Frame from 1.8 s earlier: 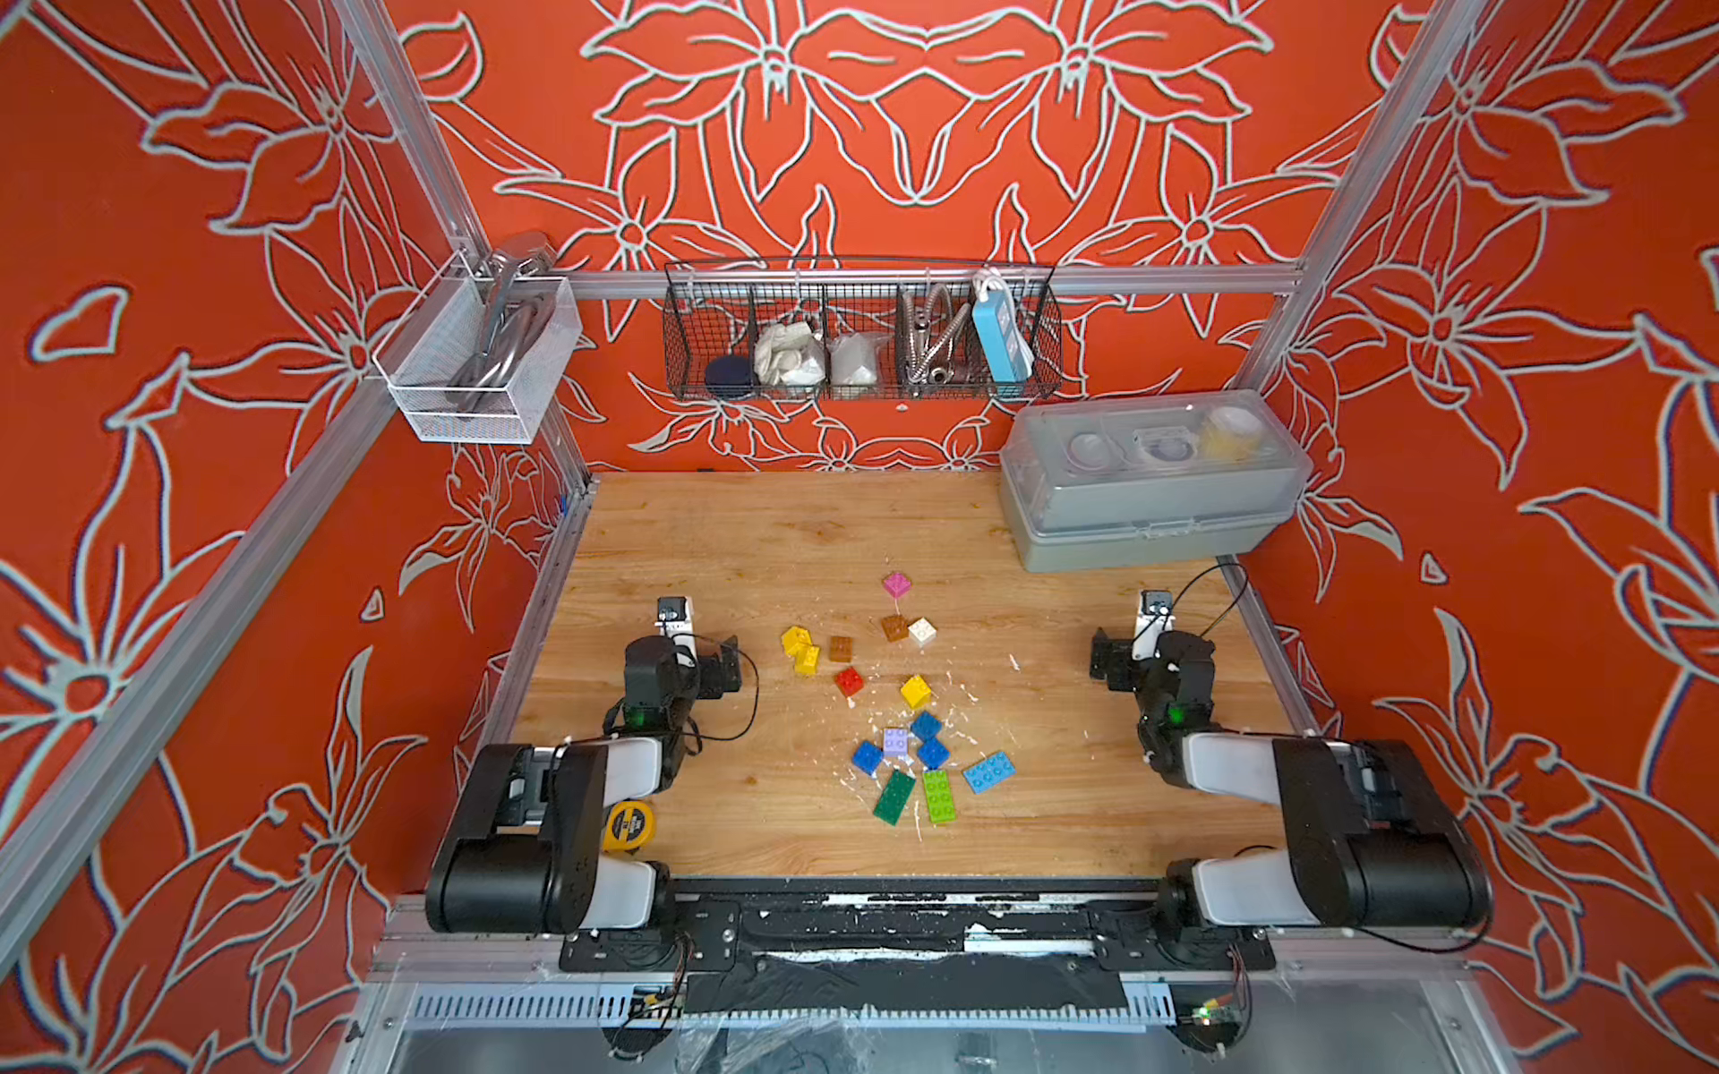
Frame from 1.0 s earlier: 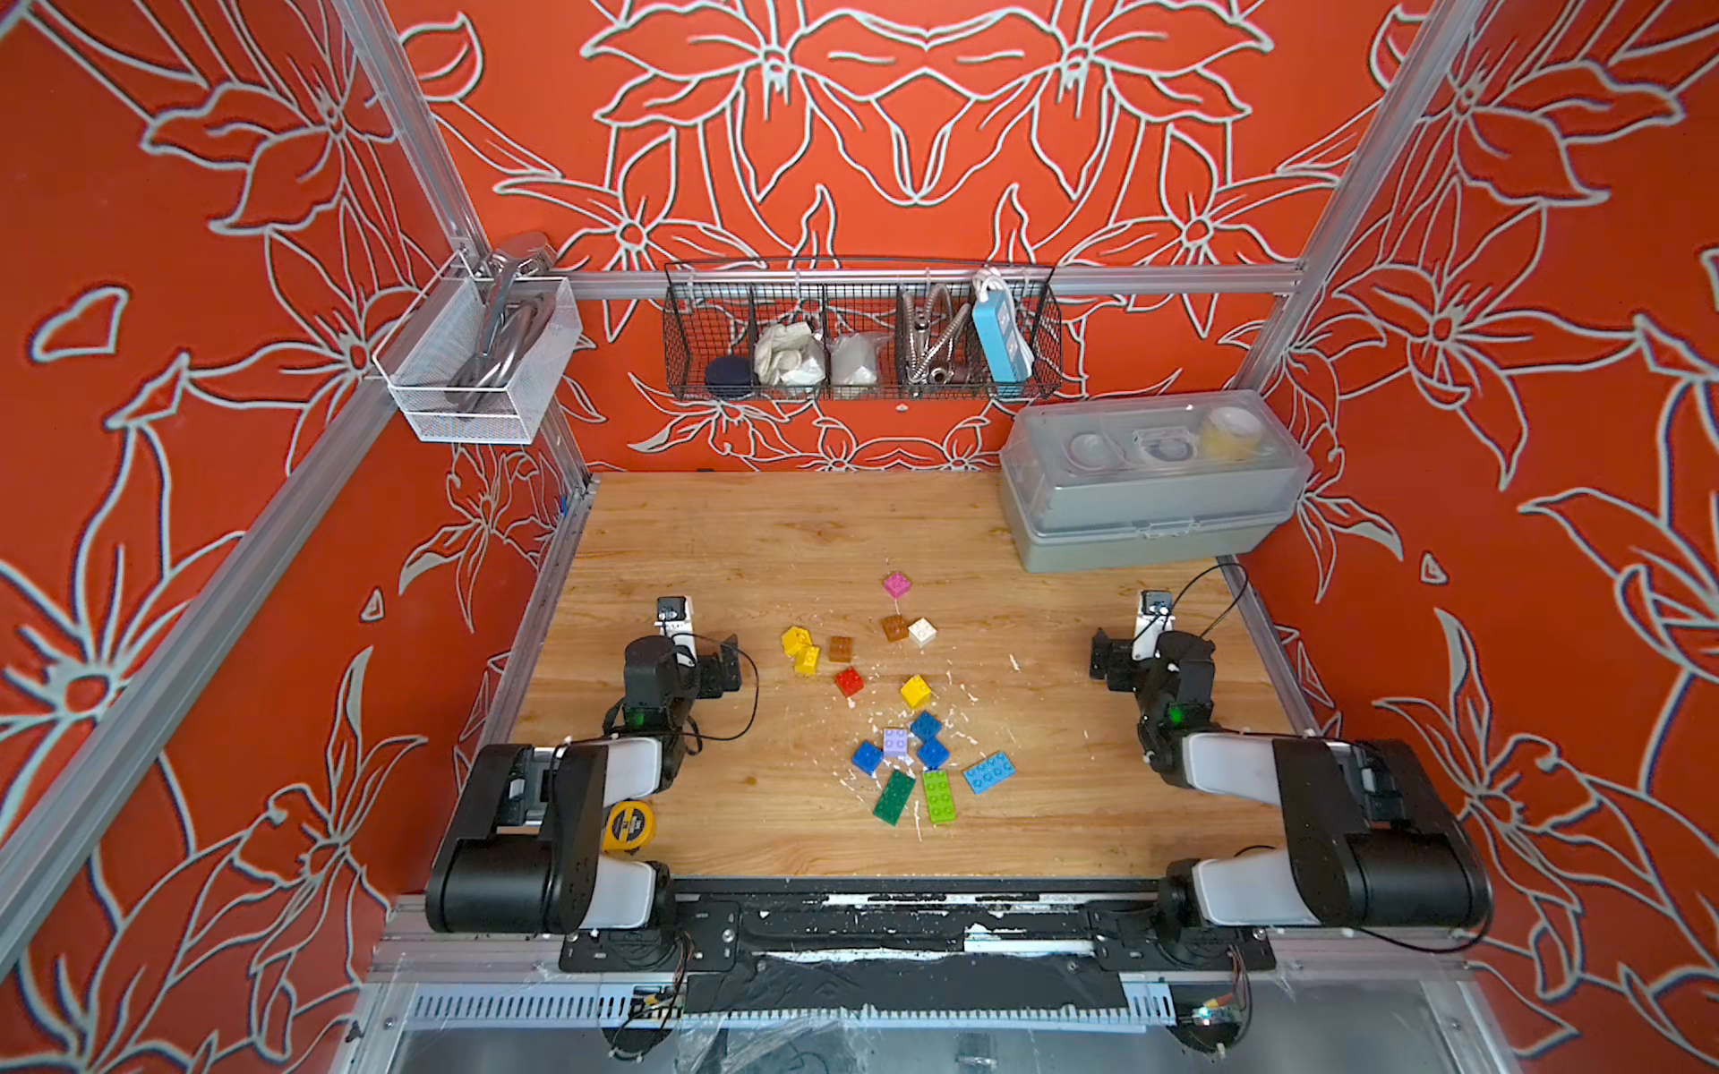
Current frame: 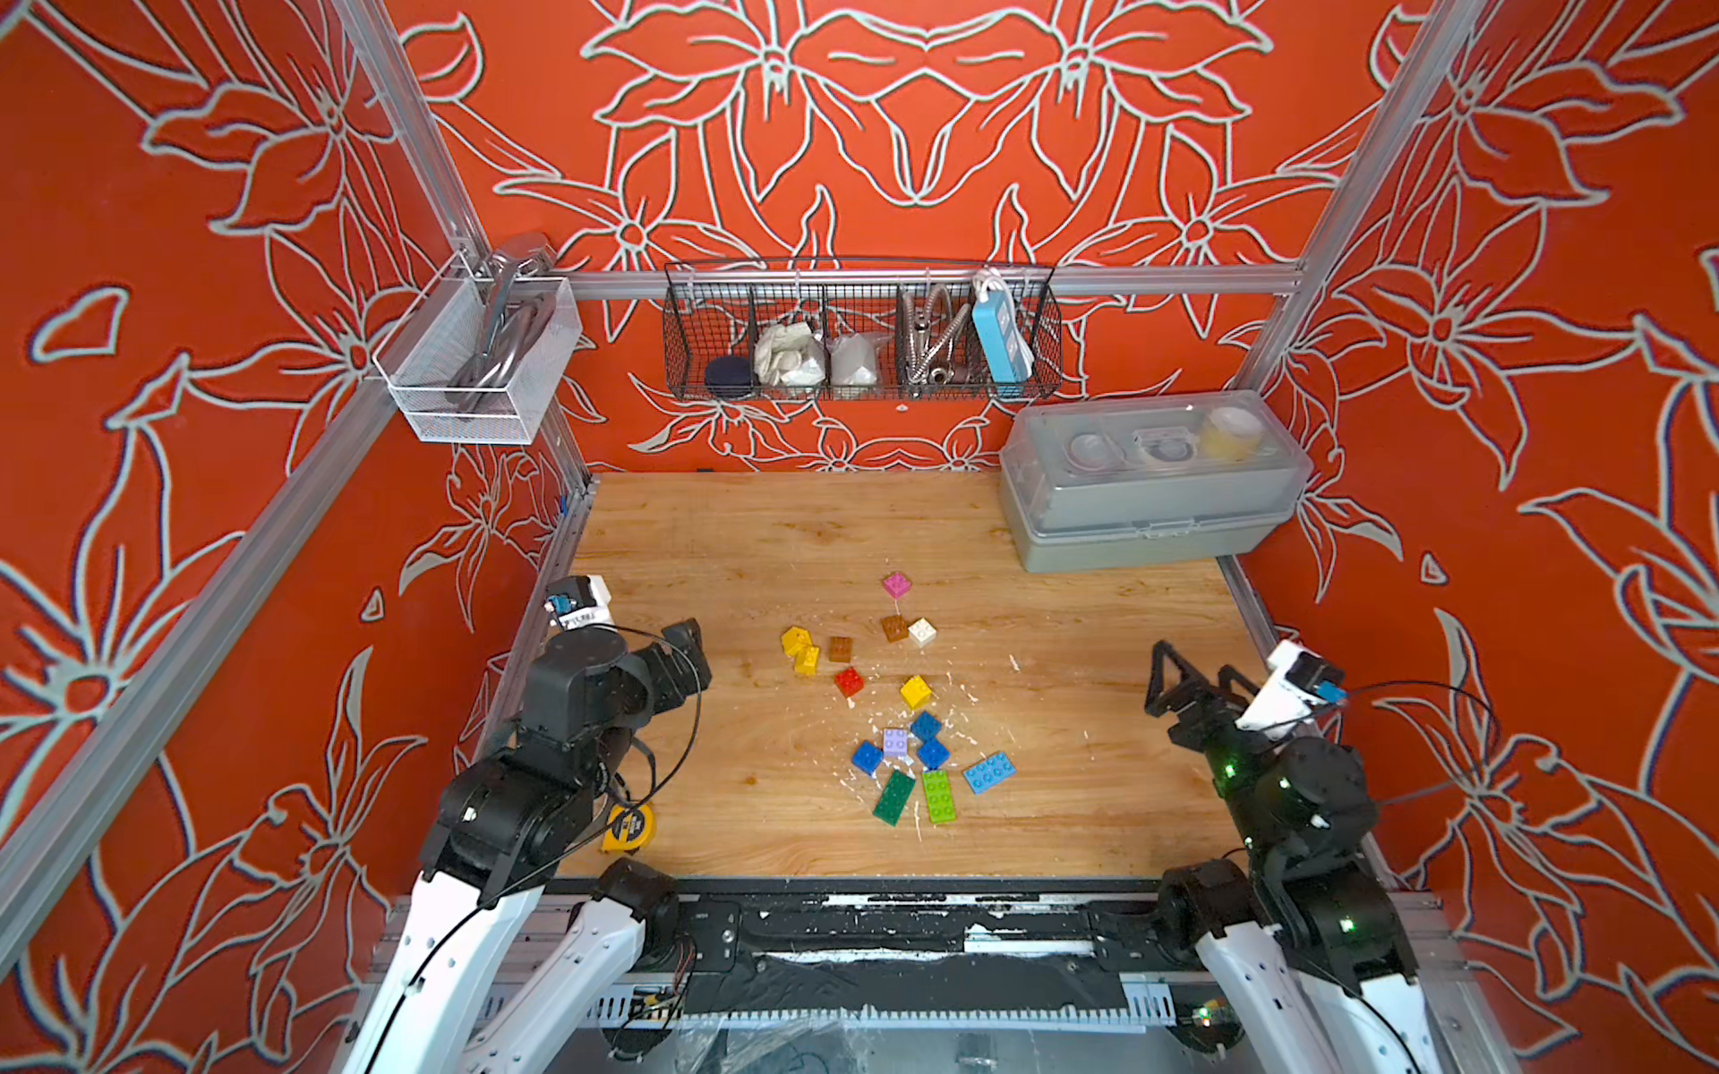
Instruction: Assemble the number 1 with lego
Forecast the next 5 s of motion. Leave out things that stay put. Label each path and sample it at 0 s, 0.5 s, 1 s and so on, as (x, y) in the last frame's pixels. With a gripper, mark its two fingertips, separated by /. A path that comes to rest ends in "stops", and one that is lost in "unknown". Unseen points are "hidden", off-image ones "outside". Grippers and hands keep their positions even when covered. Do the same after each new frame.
blue square brick: (932, 754) (932, 754) (932, 754) hidden hidden (970, 728) (970, 728) (970, 728) (970, 728) hidden hidden
yellow square brick: (916, 690) (916, 690) (916, 690) hidden hidden (913, 687) hidden hidden hidden (956, 674) (956, 674)
robot's left gripper: (618, 651)/(697, 624) (692, 684)/(757, 669) (752, 743)/(818, 727) (750, 741)/(814, 721) (751, 738)/(815, 719) (749, 737)/(811, 716) (746, 737)/(808, 715) stops
robot's right gripper: (1154, 642)/(1216, 665) (1028, 654)/(1104, 648) (990, 714)/(1048, 706) (929, 751)/(971, 738) (920, 764)/(960, 751) (954, 716)/(991, 707) (918, 711)/(955, 701) (882, 689)/(890, 687) (930, 682)/(940, 681) (931, 742)/(967, 734) (929, 805)/(969, 796)

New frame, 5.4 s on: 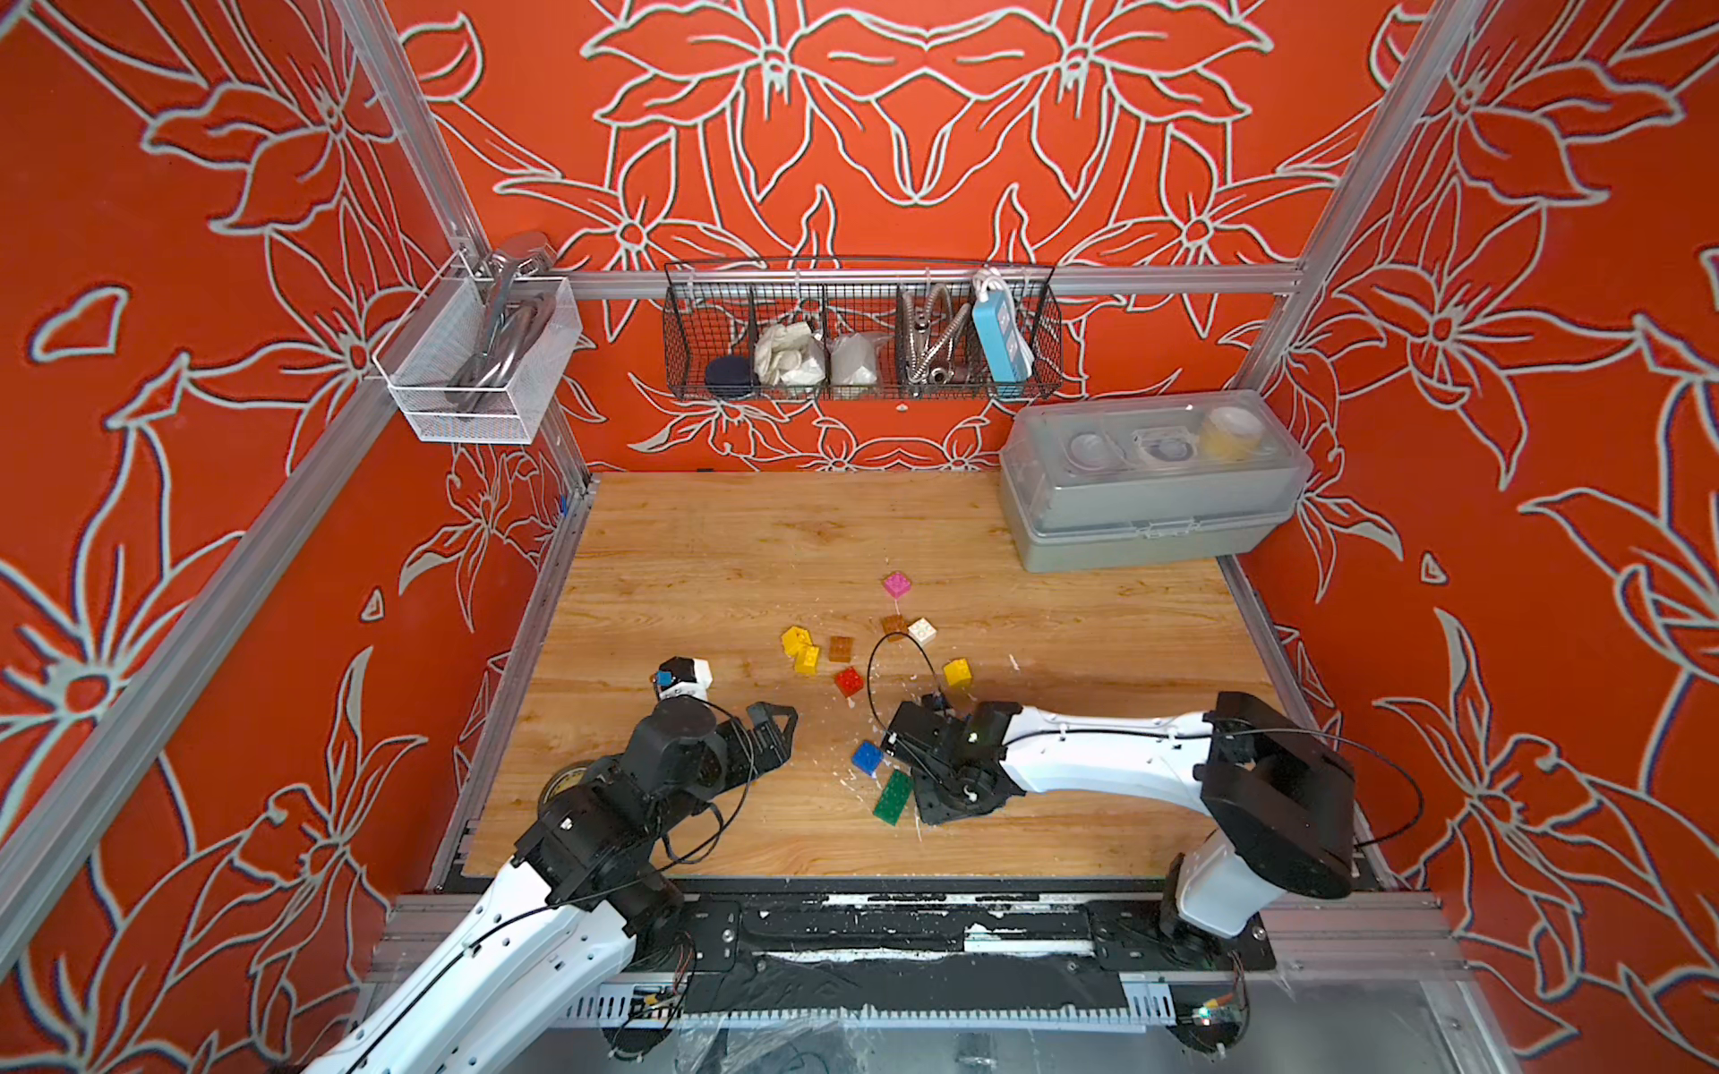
robot's right gripper: (929, 807)/(954, 801) (906, 752)/(927, 749) (898, 734)/(919, 721) (915, 748)/(943, 736) (877, 715)/(917, 726) (893, 700)/(939, 729) (890, 702)/(935, 731) (881, 694)/(925, 722) (878, 708)/(924, 738) (877, 694)/(921, 724) (882, 685)/(932, 701)

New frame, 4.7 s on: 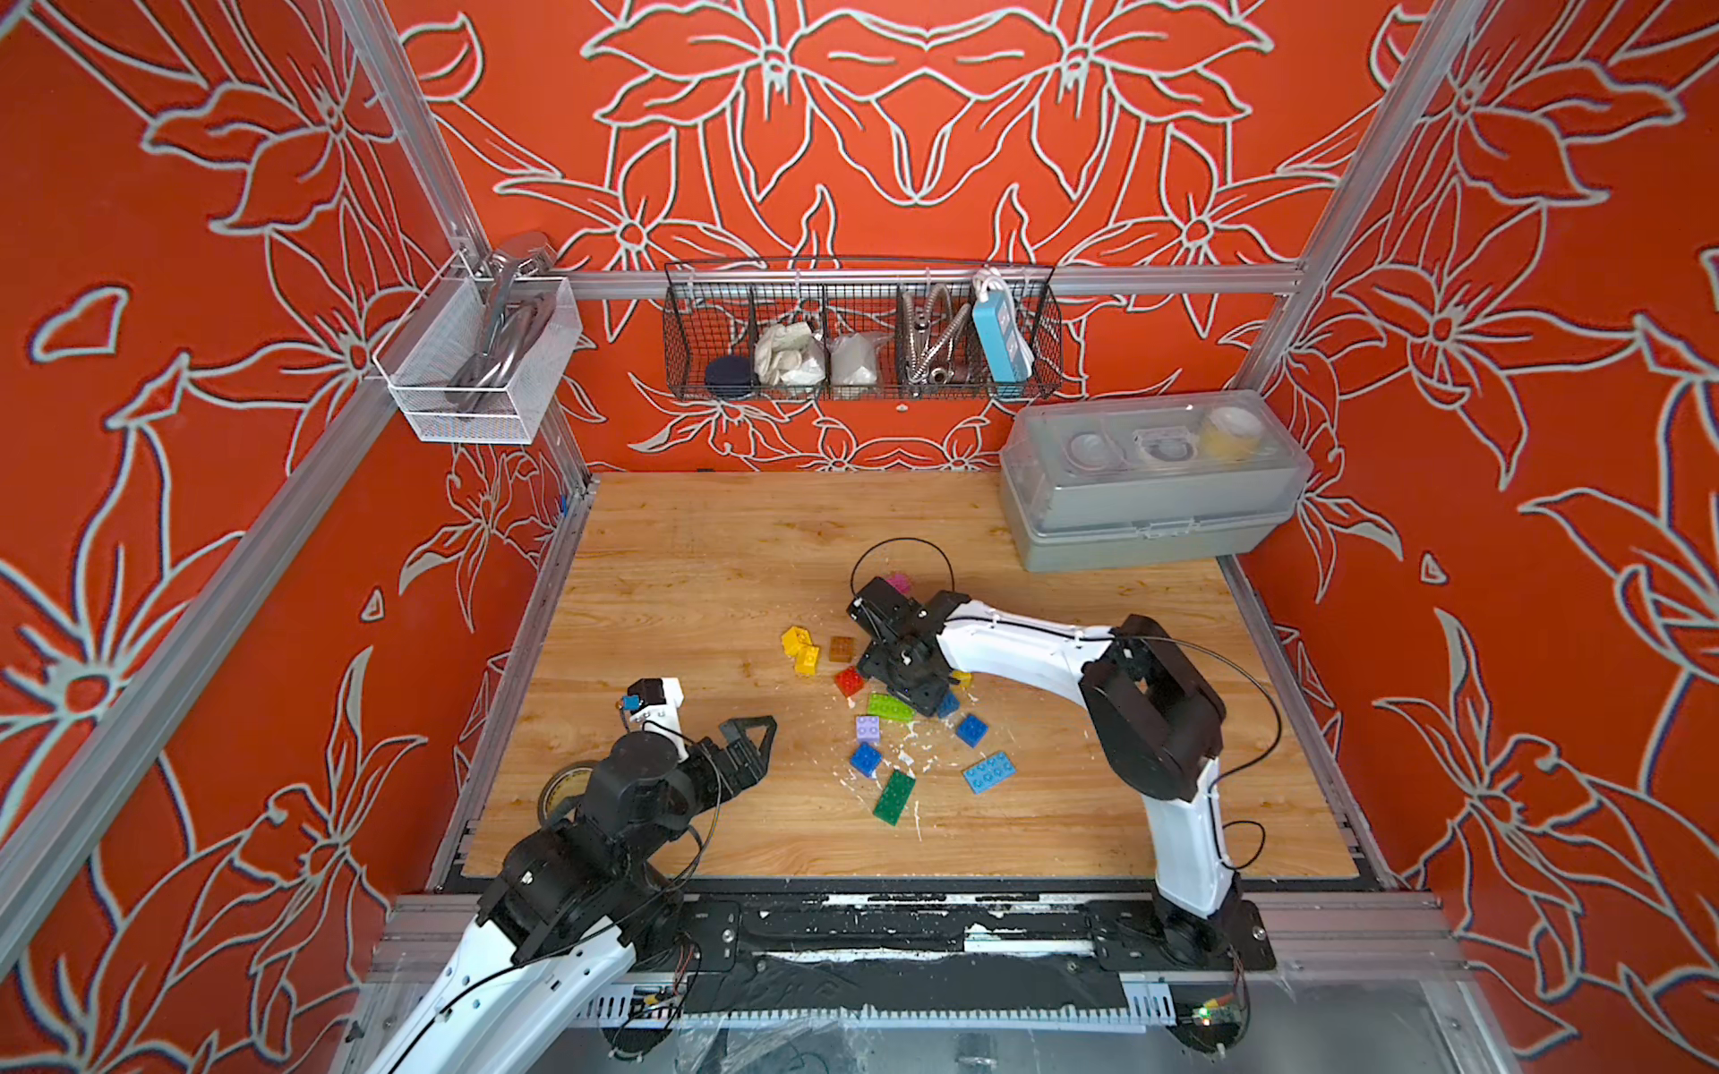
lilac square brick: (868, 728) (868, 728) (868, 728) (868, 728) (868, 728) (868, 728) (870, 725) (894, 695) (897, 691) (891, 696) (883, 702)
robot's right gripper: (871, 674)/(915, 701) (873, 687)/(925, 696) (856, 716)/(904, 711) (844, 724)/(884, 716) (851, 728)/(884, 723) (855, 730)/(882, 727) (863, 728)/(885, 725) (883, 692)/(906, 692) (886, 686)/(908, 686) (879, 694)/(901, 694) (873, 699)/(895, 699)

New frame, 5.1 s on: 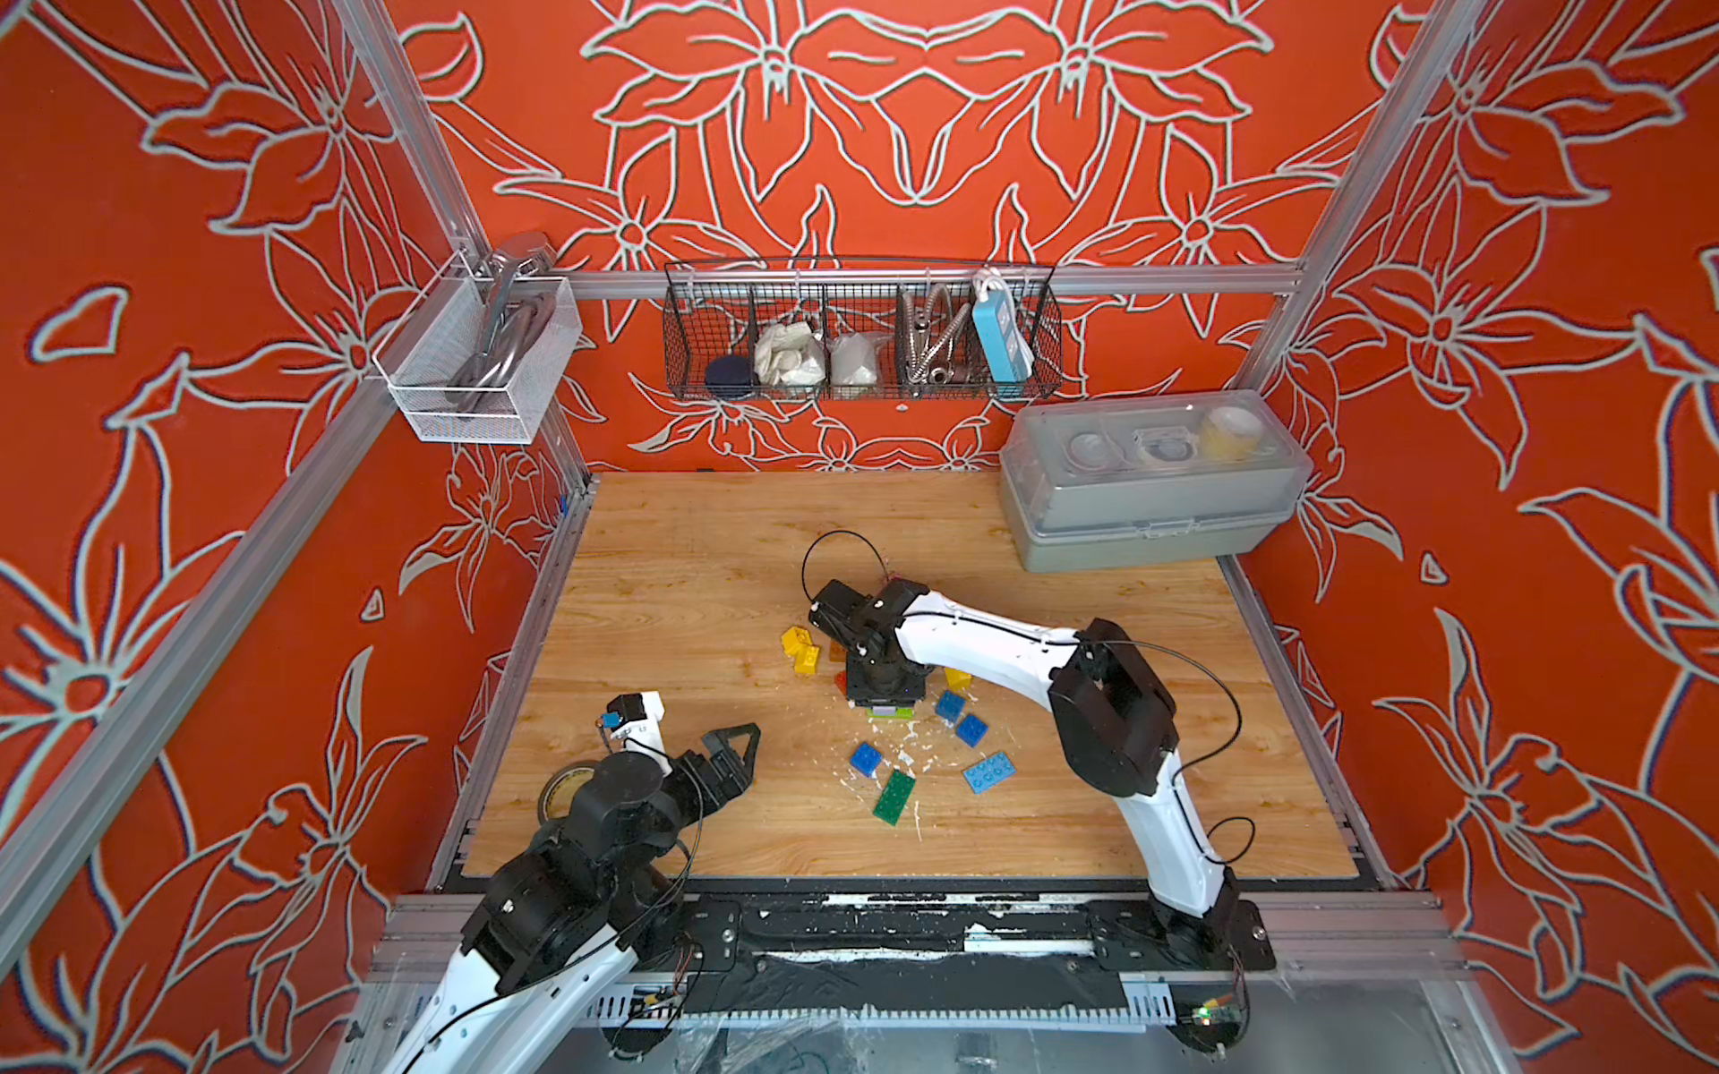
robot's right gripper: (872, 700)/(894, 700) (875, 698)/(897, 699) (878, 698)/(900, 698) (882, 697)/(904, 697) (881, 694)/(903, 692) (881, 695)/(902, 693) (878, 699)/(913, 695) stops

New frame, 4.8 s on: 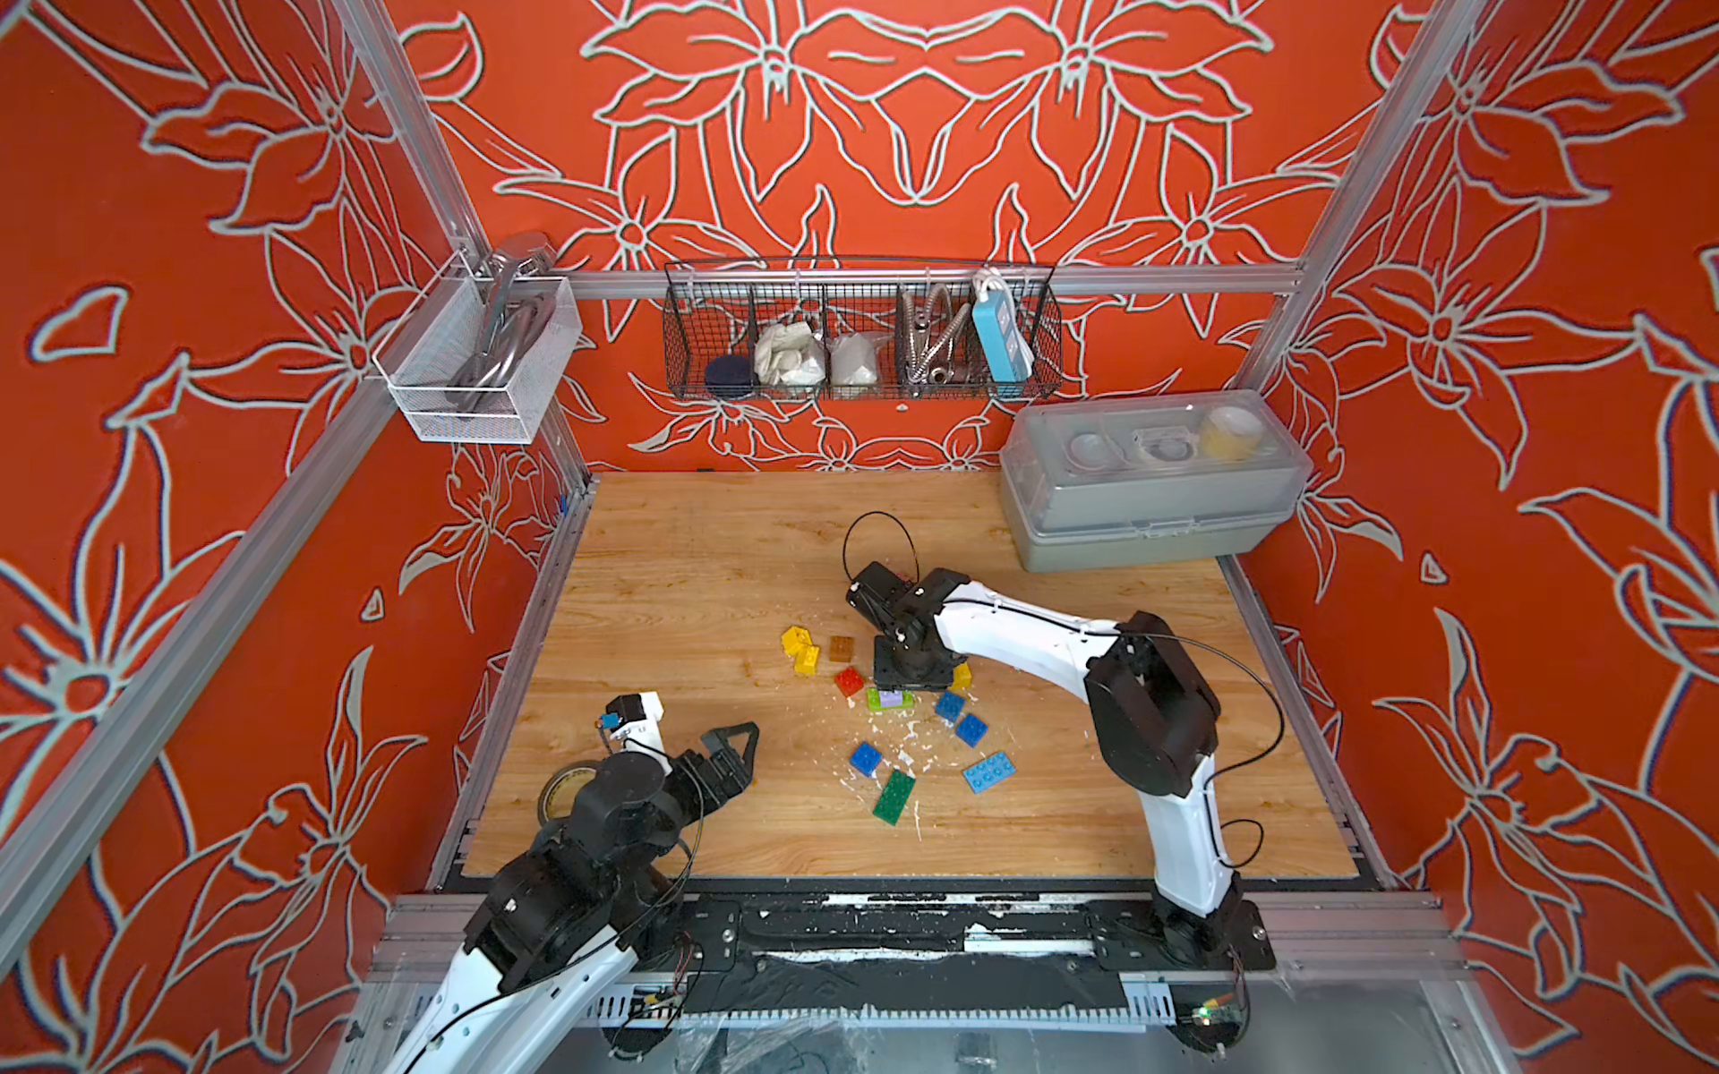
robot's right gripper: (890, 687)/(922, 687) (890, 686)/(918, 690) (894, 689)/(905, 691) (909, 691)/(937, 693) (959, 709)/(996, 717) (963, 723)/(999, 737) (955, 715)/(992, 730) (951, 713)/(988, 728) (955, 715)/(992, 728) (974, 717)/(1012, 729) (947, 690)/(985, 698)

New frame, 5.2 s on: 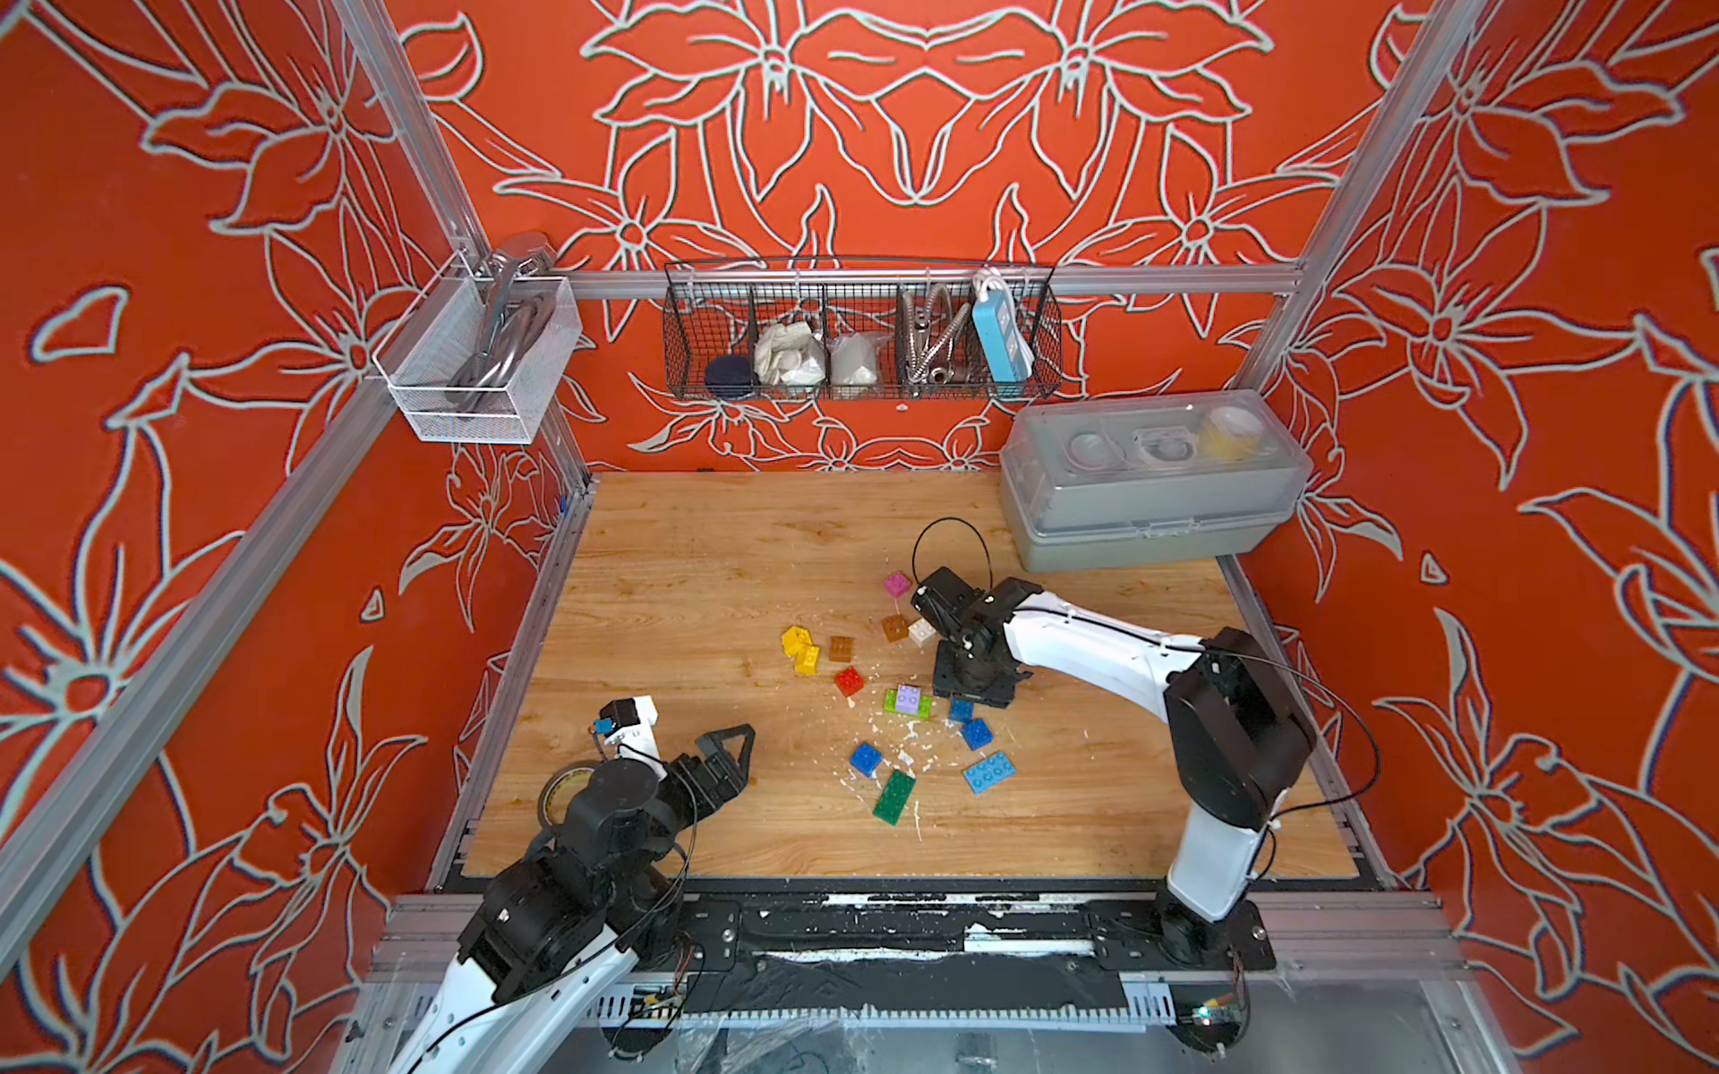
blue square brick: (962, 709) (962, 709) (962, 709) (953, 698) (942, 690) (926, 692) (911, 693) stops
robot's left gripper: (701, 760)/(750, 730) (713, 752)/(762, 725) stops
robot's right gripper: (946, 691)/(982, 698) (944, 693)/(974, 698) (945, 705)/(975, 711) (951, 708)/(973, 712) (925, 677)/(948, 680) (902, 684)/(926, 686) stops

